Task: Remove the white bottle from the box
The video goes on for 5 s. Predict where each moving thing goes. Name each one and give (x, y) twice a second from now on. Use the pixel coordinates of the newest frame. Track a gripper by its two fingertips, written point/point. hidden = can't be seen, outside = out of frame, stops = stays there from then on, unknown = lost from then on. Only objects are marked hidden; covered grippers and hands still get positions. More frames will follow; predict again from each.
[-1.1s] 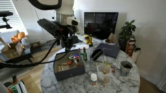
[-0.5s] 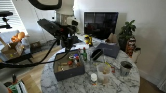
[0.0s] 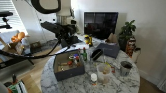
white bottle with blue cap: (76, 60) (76, 60) (76, 60) (76, 60) (76, 60) (76, 60) (76, 60) (74, 55) (70, 51) (66, 48) (63, 46)
gripper: (69, 49)/(61, 44) (73, 49)/(65, 48) (73, 53)/(65, 52) (77, 51)/(69, 50) (78, 55)/(72, 53) (79, 57)/(74, 55) (78, 56)/(75, 55) (75, 51)/(72, 50) (67, 44)/(64, 44) (60, 41)/(57, 42) (66, 43)/(63, 44)

